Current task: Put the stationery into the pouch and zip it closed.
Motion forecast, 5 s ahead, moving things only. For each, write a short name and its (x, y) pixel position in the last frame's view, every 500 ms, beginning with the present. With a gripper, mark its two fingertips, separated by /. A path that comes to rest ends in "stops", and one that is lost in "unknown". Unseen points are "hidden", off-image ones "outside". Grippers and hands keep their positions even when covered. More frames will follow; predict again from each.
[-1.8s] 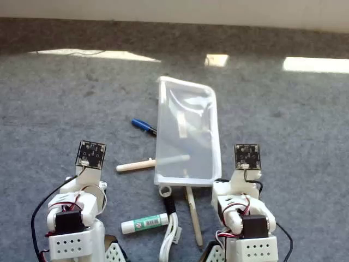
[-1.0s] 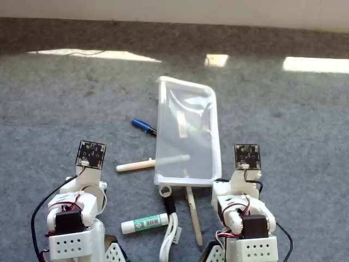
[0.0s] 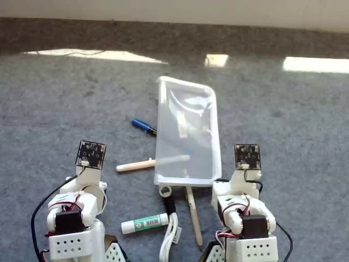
left gripper: (96, 187)/(100, 188) (96, 187)/(100, 188) (95, 183)/(99, 184) (90, 180)/(95, 181) (84, 179)/(88, 180) (82, 177)/(92, 175) (82, 176)/(94, 171) stops
right gripper: (221, 180)/(226, 180) (221, 180)/(226, 180) (220, 182)/(225, 181) (221, 176)/(226, 175) (219, 163)/(224, 162) (202, 178)/(209, 174) (179, 198)/(190, 191) (167, 205)/(181, 197) (165, 206)/(178, 199) (167, 205)/(175, 201) (167, 189)/(174, 185)

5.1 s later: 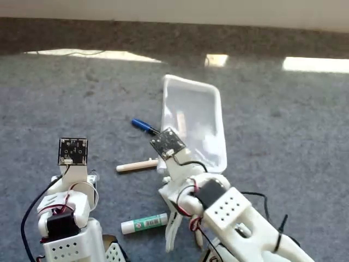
translucent zipper pouch: (192, 126) (191, 124) (190, 125) (191, 122) (191, 122) (191, 121) (191, 121) (182, 121) (169, 119) (159, 116) (154, 115)
left gripper: (82, 176)/(94, 171) (80, 170)/(104, 166) (98, 157)/(128, 164) (111, 154)/(147, 166) (119, 151)/(152, 162) (127, 147)/(157, 159) (135, 144)/(162, 155) (134, 143)/(146, 149) (128, 143)/(133, 146) (119, 143)/(124, 145) (113, 142)/(119, 144)
right gripper: (167, 185)/(173, 181) (162, 180)/(171, 174) (161, 177)/(170, 173) (164, 171)/(173, 165) (163, 172)/(173, 166) (163, 174)/(173, 167) (162, 175)/(172, 168) (164, 174)/(173, 167) (171, 170)/(181, 164) (181, 165)/(190, 160) (187, 162)/(195, 156)

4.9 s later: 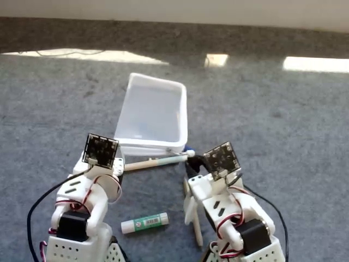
translucent zipper pouch: (154, 115) (153, 116) (154, 118) (154, 121) (146, 124) (131, 125) (123, 125) (120, 126) (117, 126) (108, 125) (105, 125)
left gripper: (113, 142)/(119, 144) (112, 142)/(118, 144) (113, 143)/(119, 145) (114, 143)/(120, 145) (108, 145)/(114, 147) (97, 146)/(102, 148) (89, 143)/(95, 144) (85, 137)/(91, 138) (81, 131)/(86, 132) (72, 132)/(77, 133) (69, 132)/(74, 133)
right gripper: (187, 162)/(195, 157) (187, 160)/(195, 155) (185, 161)/(194, 154) (183, 162)/(193, 154) (187, 159)/(207, 148) (195, 153)/(222, 141) (197, 151)/(223, 141) (196, 151)/(223, 142) (196, 152)/(222, 142) (197, 157)/(220, 149) (189, 173)/(211, 164)

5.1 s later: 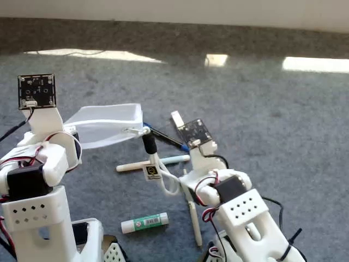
translucent zipper pouch: (105, 124) (94, 124) stops
beige pen: (193, 207) (193, 207) (193, 207) (196, 205) (197, 196) (197, 187) (196, 175) (197, 144) (177, 136) (141, 119) (121, 106)
left gripper: (69, 132)/(74, 133) (60, 134)/(65, 134) stops
right gripper: (186, 177)/(207, 169) (182, 187)/(202, 178) (182, 189)/(200, 181) (187, 187)/(196, 183) (189, 176)/(196, 173) (189, 162)/(196, 157) (188, 152)/(196, 148) (187, 130)/(200, 125) (165, 127)/(180, 118) (128, 111)/(143, 99) (106, 99)/(123, 86)

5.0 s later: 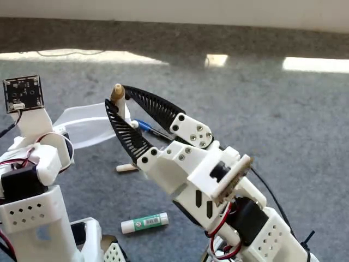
translucent zipper pouch: (93, 123) (93, 123) (94, 122) (94, 121) (94, 121) (94, 121) (94, 122) (94, 122) (94, 122) (88, 123) (74, 124)
beige pen: (121, 106) (109, 119) (97, 131) (90, 139) (97, 130) (97, 121) (94, 123) (90, 127) (87, 128) (82, 130) (69, 132)
left gripper: (59, 134)/(65, 134) (60, 133)/(66, 133) (61, 132)/(67, 132) (62, 131)/(68, 131) (62, 131)/(68, 131) (62, 131)/(68, 131) (62, 131)/(68, 131) (62, 131)/(68, 131) (61, 131)/(67, 131) (55, 133)/(60, 133) (42, 135)/(48, 135)
right gripper: (106, 99)/(123, 86) (95, 113)/(109, 100) (84, 127)/(96, 115) (77, 138)/(86, 126) (83, 131)/(92, 120) (86, 119)/(95, 109) (86, 121)/(95, 110) (93, 125)/(103, 112) (100, 133)/(110, 121) (120, 147)/(130, 138) (139, 172)/(149, 163)

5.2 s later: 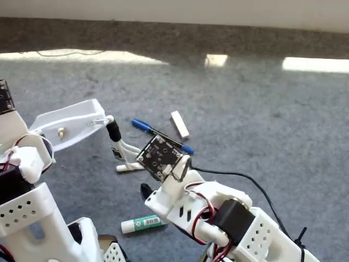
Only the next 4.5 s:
translucent zipper pouch: (68, 124) (54, 127) (51, 127) stops
beige pen: (62, 132) (48, 134) (45, 135) stops
green and white glue stick: (145, 223) (145, 223) (145, 223) (145, 223) (146, 216) (149, 206) hidden hidden hidden (154, 190)
left gripper: (36, 136)/(41, 135) (23, 141)/(28, 139) stops
right gripper: (143, 184)/(153, 175) (140, 219)/(148, 207) (142, 233)/(147, 216) (142, 231)/(146, 217) (144, 222)/(147, 210) (147, 207)/(152, 196) (152, 195)/(157, 185) stops

